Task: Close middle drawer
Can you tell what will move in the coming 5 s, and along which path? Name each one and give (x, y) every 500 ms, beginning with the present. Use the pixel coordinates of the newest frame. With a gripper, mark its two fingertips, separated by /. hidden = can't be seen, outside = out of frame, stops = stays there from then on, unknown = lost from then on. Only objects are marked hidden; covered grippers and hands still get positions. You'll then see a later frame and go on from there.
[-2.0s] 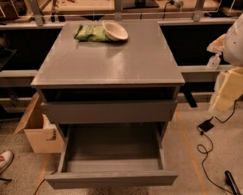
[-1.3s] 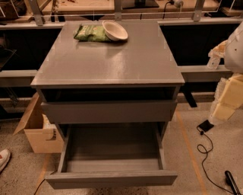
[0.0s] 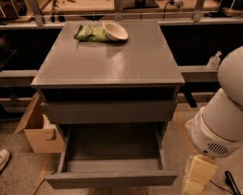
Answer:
robot gripper: (190, 193)/(184, 192) (184, 193)/(178, 192) (175, 193)/(169, 192) (165, 193)/(160, 191) (156, 193)/(151, 190) (153, 190)/(148, 187) (150, 187)/(146, 183) (150, 188)/(146, 184) (150, 190)/(146, 185) (150, 190)/(145, 186) (148, 191)/(144, 186)

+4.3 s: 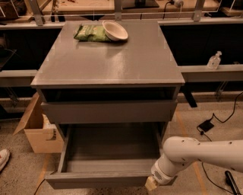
gray wooden drawer: (112, 157) (112, 156) (112, 155) (112, 154) (112, 151) (112, 148) (112, 147) (112, 144) (112, 139) (112, 135) (112, 132)
robot gripper: (150, 190)/(146, 186) (149, 191)/(145, 186) (147, 191)/(144, 186) (144, 190)/(141, 185) (139, 183)/(135, 179) (134, 177)/(131, 172) (133, 173)/(130, 168) (132, 168)/(129, 163) (130, 158)/(127, 154) (127, 149)/(124, 145) (125, 142)/(122, 137)

